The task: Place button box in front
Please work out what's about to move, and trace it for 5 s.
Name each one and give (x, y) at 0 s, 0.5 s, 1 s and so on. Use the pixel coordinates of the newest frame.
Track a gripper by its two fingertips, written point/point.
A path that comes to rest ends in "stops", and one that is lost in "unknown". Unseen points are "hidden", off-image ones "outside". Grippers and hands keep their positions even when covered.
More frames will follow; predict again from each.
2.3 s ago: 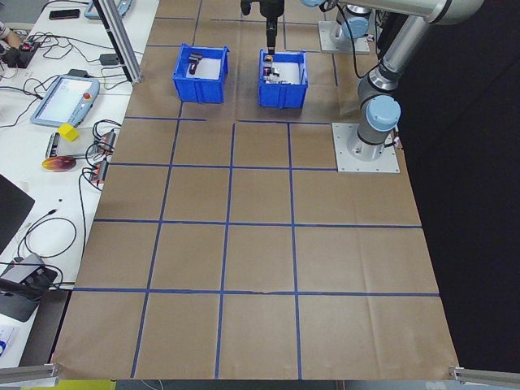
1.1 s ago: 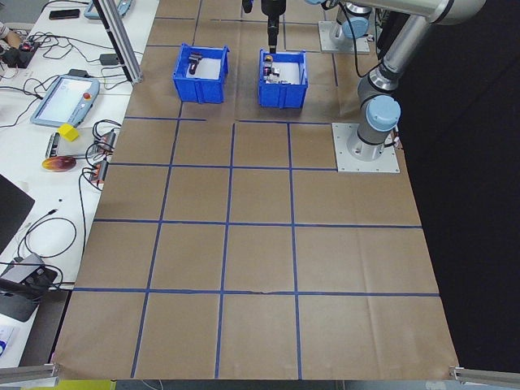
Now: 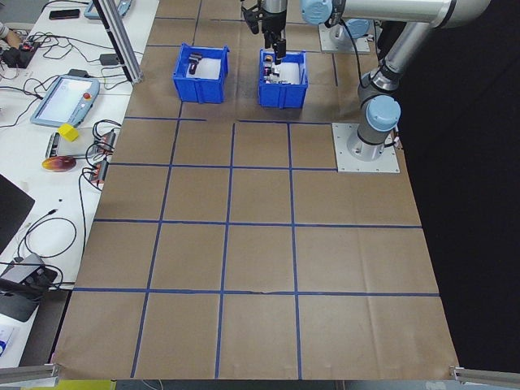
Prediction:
blue bin with push buttons: (283, 79) (283, 79) (283, 79) (283, 79) (283, 79) (286, 78) (292, 77) (291, 66) (289, 61) (285, 60) (258, 61)
blue bin with dark part: (201, 74) (201, 74) (201, 74) (201, 74) (201, 74) (201, 74) (201, 74) (199, 70) (196, 52) (191, 24) (200, 14)
left gripper: outside outside (205, 19)/(226, 22) (206, 39)/(228, 42) (206, 57)/(228, 59) (208, 67)/(228, 68) (213, 71)/(229, 71) (216, 61)/(225, 61) (215, 41)/(220, 41) (211, 14)/(216, 14) outside
right gripper: (269, 50)/(279, 63) (284, 58)/(301, 65) (299, 65)/(323, 67) (296, 68)/(319, 70) (295, 74)/(315, 76) (299, 76)/(313, 78) (308, 71)/(313, 71) (309, 59)/(313, 60) (307, 54)/(312, 54) (305, 54)/(310, 54) (278, 55)/(283, 56)

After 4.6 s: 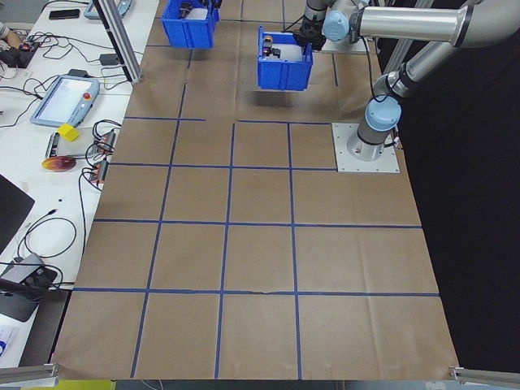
blue bin with push buttons: (284, 60) (253, 61) (223, 62) (212, 69) (210, 77) (213, 78) stops
blue bin with dark part: (190, 19) (202, 13) (214, 7) hidden hidden hidden hidden hidden hidden (259, 23) (263, 28)
left gripper: (210, 11)/(215, 11) outside outside outside outside outside outside outside outside (277, 11)/(282, 11) (281, 14)/(286, 14)
right gripper: (305, 54)/(310, 54) (274, 55)/(279, 56) (243, 57)/(248, 58) (229, 59)/(235, 61) (222, 61)/(229, 63) (219, 51)/(233, 56) (218, 42)/(235, 49) (221, 34)/(232, 42) (225, 27)/(230, 36) (229, 24)/(231, 33) (235, 27)/(237, 36)

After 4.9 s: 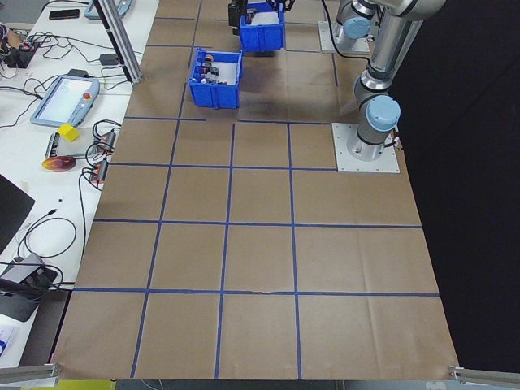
blue bin with dark part: (262, 25) (267, 33) (272, 42) (277, 50) (280, 62) (282, 66) stops
left gripper: (279, 12)/(284, 12) (285, 20)/(290, 20) (291, 28)/(296, 28) (296, 37)/(301, 37) (298, 51)/(304, 51) (296, 55)/(307, 55) (295, 57)/(309, 58) outside outside outside outside
right gripper: (233, 26)/(236, 35) (238, 30)/(240, 39) (243, 34)/(244, 43) (247, 37)/(248, 47) stops

